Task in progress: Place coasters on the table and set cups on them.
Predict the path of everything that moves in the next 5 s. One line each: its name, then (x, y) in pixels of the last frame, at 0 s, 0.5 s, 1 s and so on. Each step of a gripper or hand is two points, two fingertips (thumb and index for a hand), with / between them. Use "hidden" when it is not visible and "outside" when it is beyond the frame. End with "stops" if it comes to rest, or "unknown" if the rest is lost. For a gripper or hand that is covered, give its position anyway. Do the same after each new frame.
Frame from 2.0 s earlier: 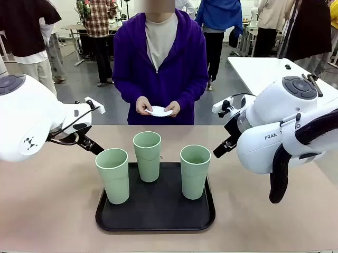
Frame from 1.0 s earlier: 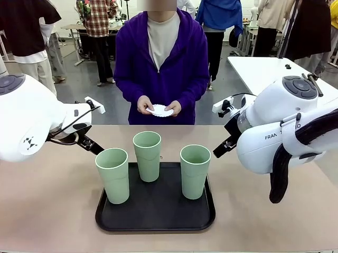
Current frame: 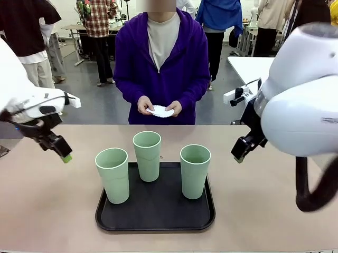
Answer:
white scalloped coaster: (158, 111) (158, 111) (158, 111) (159, 111) (159, 110) (161, 116) (163, 126) (166, 137) (168, 142) (169, 143) (170, 144)
stack of white scalloped coasters: (163, 112) (163, 112) (163, 111) (163, 111) (164, 111) (164, 110) (164, 108) (164, 107) (162, 107) (159, 108) (153, 110)
hand on the left: (154, 111)/(152, 114) (154, 110)/(152, 114) (154, 110)/(152, 114) (154, 110)/(152, 114) (155, 110)/(153, 114) (156, 115)/(154, 119) (158, 124)/(155, 128) (159, 132)/(156, 137) (156, 129)/(153, 134) (150, 117)/(148, 123) (147, 109)/(146, 115)
hand on the right: (165, 110)/(170, 115) (166, 110)/(170, 115) (166, 110)/(170, 115) (166, 110)/(170, 115) (167, 110)/(170, 115) (167, 109)/(170, 114) (168, 107)/(168, 112) (168, 106)/(166, 111) (167, 106)/(164, 111) (164, 107)/(162, 112) (157, 109)/(156, 113)
robot's left gripper: (72, 160)/(53, 148) (49, 162)/(29, 147) (58, 154)/(40, 146) (25, 116)/(31, 131) outside/(2, 144) outside/(8, 142) outside/(5, 143) stops
robot's right gripper: (257, 145)/(236, 158) (275, 156)/(250, 174) (270, 149)/(245, 157) (316, 128)/(312, 107) (333, 146)/outside (327, 164)/(332, 136) stops

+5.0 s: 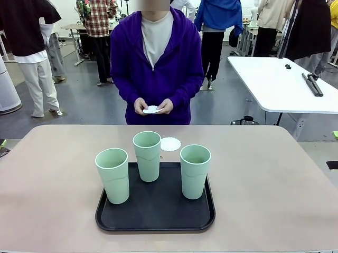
hand on the right: (157, 109)/(156, 113) (156, 109)/(154, 114) (154, 109)/(153, 114) (157, 109)/(156, 114) (161, 109)/(160, 114) stops
robot's right gripper: (328, 165)/(333, 137) (328, 165)/(333, 137) (328, 159)/(332, 132) (316, 109)/(308, 92) (286, 118)/(277, 126) (265, 141)/(260, 157) (260, 131)/(256, 146) (254, 119)/(259, 136) (248, 137)/(261, 154) (236, 150)/(243, 167) (235, 152)/(242, 168)

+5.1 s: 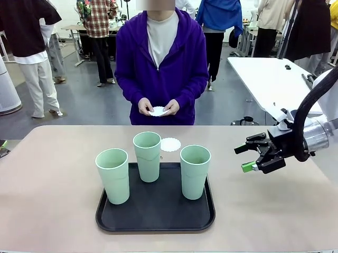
light green cup: (194, 172) (194, 172) (194, 172) (194, 172) (194, 172) (194, 172) (194, 172) (192, 170) (190, 169) (189, 171) (187, 171)
robot's right gripper: (235, 152)/(242, 168) (232, 158)/(239, 174) (223, 154)/(232, 173) (216, 161)/(225, 179) (208, 161)/(216, 178) (202, 165)/(210, 181) (195, 169)/(203, 185) (189, 170)/(197, 185) (186, 171)/(195, 186) (182, 173)/(191, 188) (179, 181)/(180, 183)

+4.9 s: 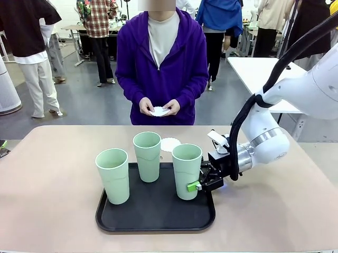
light green cup: (187, 171) (187, 168) (194, 131) (199, 103) (199, 103) (195, 99) (183, 94) (179, 99) (174, 103) (172, 109) (170, 114)
robot's right gripper: (179, 177)/(185, 186) (178, 172)/(187, 185) (187, 128)/(192, 141) (189, 110)/(193, 122) (190, 110)/(194, 122) (188, 105)/(191, 115) (178, 98)/(179, 107) (171, 105)/(172, 112) (168, 110)/(169, 117) (169, 110)/(169, 117) (168, 118)/(169, 125)

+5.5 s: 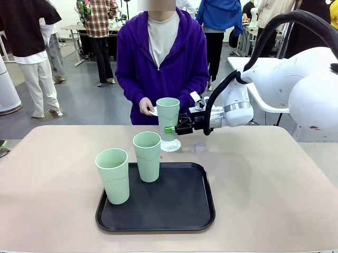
light green cup: (168, 119) (168, 123) (168, 124) (168, 126) (170, 128) stops
robot's right gripper: (164, 123)/(165, 130) (165, 126)/(166, 134) (164, 128)/(166, 135) (164, 130)/(166, 137) (165, 131)/(167, 138) (166, 132)/(169, 140) (166, 132)/(169, 141) (166, 134)/(170, 143) (169, 135)/(172, 143) (178, 134)/(179, 142) (191, 131)/(187, 137)

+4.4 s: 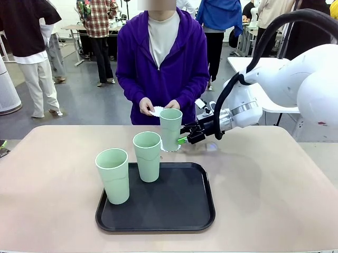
stack of white scalloped coasters: (160, 112) (159, 112) (159, 112) (158, 111) (153, 112) (149, 113) (154, 114) (158, 114) stops
hand on the left: (154, 111)/(152, 115) (154, 111)/(152, 115) (154, 112)/(152, 115) (152, 111)/(151, 115) (147, 112)/(145, 115) (143, 113)/(141, 116) (148, 113)/(145, 117) (153, 114)/(149, 117) (155, 114)/(152, 118) stops
hand on the right: (164, 109)/(164, 115) (164, 109)/(164, 115) (165, 109)/(164, 115) (164, 109)/(163, 115) (158, 112)/(159, 116) (155, 113)/(157, 117) (161, 112)/(161, 117) (166, 112)/(164, 118) (168, 112)/(167, 117) stops
robot's right gripper: (176, 134)/(178, 142) (187, 132)/(186, 139) (200, 129)/(190, 133) (202, 122)/(186, 128) (203, 119)/(186, 125) (203, 119)/(186, 125) (203, 119)/(186, 125) (229, 114)/(209, 117) (286, 122)/(260, 121) (291, 124)/(264, 122) (294, 126)/(273, 113)

